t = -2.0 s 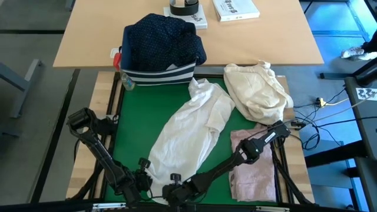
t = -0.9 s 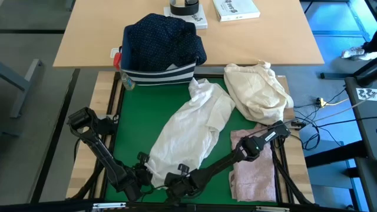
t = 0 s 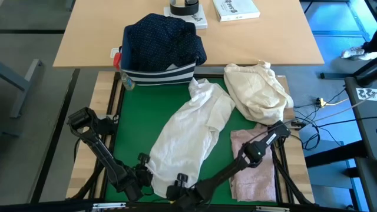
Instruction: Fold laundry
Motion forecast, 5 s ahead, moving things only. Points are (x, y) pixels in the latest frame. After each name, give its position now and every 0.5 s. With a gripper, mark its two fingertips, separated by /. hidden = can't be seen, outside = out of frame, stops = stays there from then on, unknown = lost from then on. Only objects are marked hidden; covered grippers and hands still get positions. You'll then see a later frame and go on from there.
white shirt: (188, 136) (189, 134) (188, 138) (185, 148) (186, 153) (189, 150) (193, 141) (195, 137) (197, 134) (198, 131) (198, 130)
robot's left gripper: (148, 171)/(148, 171) (149, 171)/(149, 171) (142, 180)/(142, 180) (134, 200)/(134, 200) outside (153, 180)/(153, 180) (164, 134)/(164, 134) (177, 115)/(176, 115) (186, 104)/(186, 105) (189, 97)/(189, 97) (189, 88)/(189, 89)
robot's right gripper: (170, 199)/(172, 188) (177, 189)/(177, 187) (177, 194)/(177, 194) (179, 211)/(179, 211) outside (196, 197)/(196, 197) (202, 149)/(202, 149) (216, 129)/(216, 129) (219, 117)/(220, 117) (220, 111)/(220, 111) (216, 109)/(216, 109)

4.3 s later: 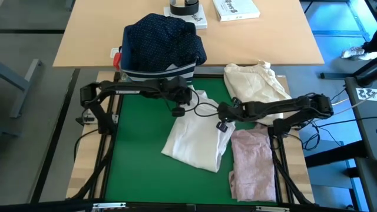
white shirt: (198, 132) (198, 130) (198, 129) (199, 127) (199, 127) (196, 129) (190, 132) (186, 134) stops
robot's left gripper: (189, 99)/(189, 100) (187, 92)/(187, 92) (191, 92)/(191, 92) (189, 90)/(189, 94) (186, 113)/(186, 118) (174, 136)/(173, 141) (165, 149)/(165, 154) (157, 155)/(156, 160) (157, 157)/(157, 163) (149, 162)/(149, 167) (167, 143)/(167, 149)
robot's right gripper: (221, 114)/(221, 114) (212, 113)/(213, 113) (219, 109)/(220, 109) (220, 110)/(223, 107) (205, 122)/(207, 116) (205, 149)/(207, 142) (207, 153)/(209, 146) (194, 157)/(195, 149) (197, 158)/(198, 151) (196, 159)/(198, 152) (199, 135)/(201, 128)

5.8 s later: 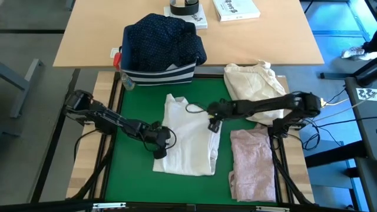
white shirt: (187, 138) (188, 138) (188, 137) (188, 137) (188, 137) (189, 137) (187, 145) (184, 159) (182, 166) (182, 154) (181, 142)
robot's left gripper: (169, 139)/(169, 145) (171, 152)/(169, 159) (161, 170)/(157, 178) (159, 165)/(157, 173) (160, 163)/(158, 171) (160, 163)/(159, 167) (157, 171)/(157, 172) (151, 197)/(151, 197) (150, 189)/(149, 190) (152, 148)/(152, 149) (157, 129)/(157, 129)
robot's right gripper: (209, 119)/(212, 113) (192, 147)/(191, 139) (196, 180)/(194, 168) (199, 184)/(198, 172) (200, 179)/(199, 168) (205, 174)/(203, 166) (206, 171)/(206, 171) (208, 199)/(208, 199) (207, 197)/(207, 197) (203, 166)/(203, 166) (207, 144)/(207, 144)

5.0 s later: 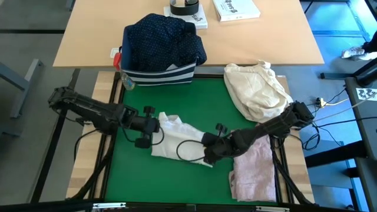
white shirt: (181, 142) (183, 134) (184, 125) (186, 117) (186, 118) (185, 124) (184, 141) (183, 151) stops
robot's left gripper: (157, 129)/(157, 129) (164, 116)/(164, 117) (162, 111)/(162, 112) (158, 106)/(160, 109) (166, 104)/(168, 109) (157, 118)/(160, 121) (155, 144)/(155, 147) (154, 148)/(153, 151) (156, 136)/(158, 141) (157, 142)/(157, 143) (156, 140)/(156, 141)
robot's right gripper: (207, 144)/(207, 144) (210, 129)/(210, 128) (205, 115)/(205, 115) (203, 101)/(209, 98) (194, 105)/(198, 98) (192, 117)/(196, 111) (192, 144)/(195, 136) (191, 142)/(193, 134) (192, 139)/(195, 130) (196, 135)/(199, 126) (202, 133)/(203, 125)

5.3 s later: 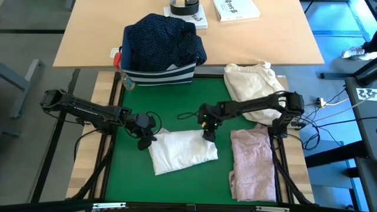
white shirt: (182, 151) (180, 150) (172, 131) (173, 127) (173, 126) (171, 126) (173, 129) (175, 130) (175, 131) (175, 132) (176, 135)
robot's left gripper: (156, 140)/(156, 140) (153, 141)/(153, 142) (139, 120)/(140, 121) (142, 114)/(143, 116) (149, 117)/(151, 121) (152, 134)/(153, 138) (156, 137)/(156, 141) (152, 117)/(154, 121) (149, 121)/(151, 124) (160, 124)/(161, 128) (155, 138)/(156, 140)
robot's right gripper: (203, 137)/(204, 130) (196, 135)/(196, 134) (188, 111)/(188, 111) (193, 108)/(193, 106) (189, 115)/(191, 109) (190, 134)/(191, 127) (195, 134)/(196, 128) (185, 116)/(187, 110) (190, 118)/(192, 113) (188, 132)/(189, 126) (194, 150)/(196, 143)

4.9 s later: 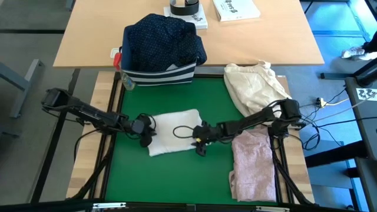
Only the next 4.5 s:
white shirt: (176, 132) (179, 143) (178, 143) (176, 149) (176, 152) stops
robot's left gripper: (154, 133)/(155, 136) (160, 143)/(160, 146) (163, 120)/(164, 125) (155, 138)/(156, 143) (157, 153)/(158, 157) (157, 136)/(158, 141) (160, 140)/(163, 144) (162, 144)/(163, 147) (163, 135)/(166, 138) (162, 134)/(166, 138)
robot's right gripper: (192, 146)/(194, 140) (198, 148)/(199, 143) (196, 165)/(202, 162) (196, 159)/(202, 155) (199, 143)/(204, 139) (198, 159)/(205, 156) (193, 157)/(200, 154) (192, 159)/(199, 155) stops

